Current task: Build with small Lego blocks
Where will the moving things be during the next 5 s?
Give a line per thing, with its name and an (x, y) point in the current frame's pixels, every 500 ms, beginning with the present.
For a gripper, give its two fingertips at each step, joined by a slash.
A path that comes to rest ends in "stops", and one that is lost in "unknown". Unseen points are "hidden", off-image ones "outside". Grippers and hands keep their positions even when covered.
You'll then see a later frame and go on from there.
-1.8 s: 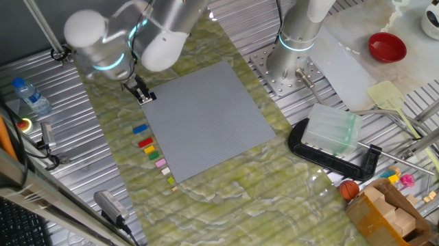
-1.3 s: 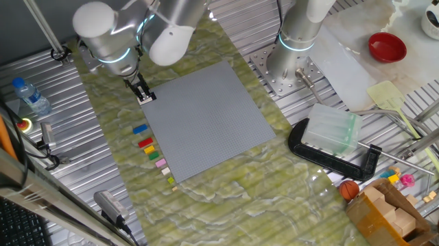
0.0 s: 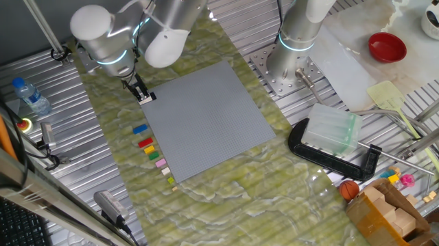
small pale Lego brick: (144, 98) (145, 97) (146, 96) (147, 95) (147, 95) (147, 92) (149, 93) (153, 98) stops
gripper: (145, 96)/(145, 96) (147, 93)/(147, 93) (148, 95)/(148, 95) (149, 95)/(149, 95) (148, 96)/(148, 96) (148, 92)/(148, 92) (148, 97)/(148, 97) (151, 102)/(151, 102) stops

